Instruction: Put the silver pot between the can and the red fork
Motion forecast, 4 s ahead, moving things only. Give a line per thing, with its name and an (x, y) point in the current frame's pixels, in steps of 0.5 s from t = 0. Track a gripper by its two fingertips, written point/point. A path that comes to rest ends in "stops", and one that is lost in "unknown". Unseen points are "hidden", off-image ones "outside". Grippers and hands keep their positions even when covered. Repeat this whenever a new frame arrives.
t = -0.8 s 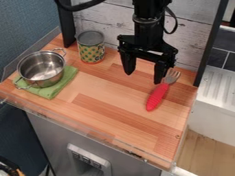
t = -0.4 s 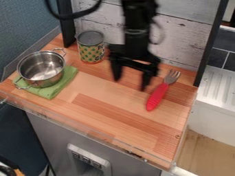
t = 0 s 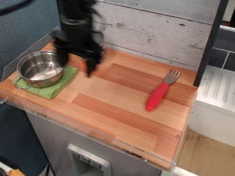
silver pot: (41, 69) (41, 69) (41, 69) (41, 70) (48, 61) (89, 56) (109, 59) (119, 65) (124, 68)
black robot gripper: (63, 67)/(89, 76) (56, 72)/(79, 81) (48, 77)/(70, 85) (56, 80)/(63, 83) (66, 70)/(70, 72) (108, 63)/(112, 65) (126, 68)/(131, 71) (132, 75)/(141, 79) (136, 79)/(146, 84)

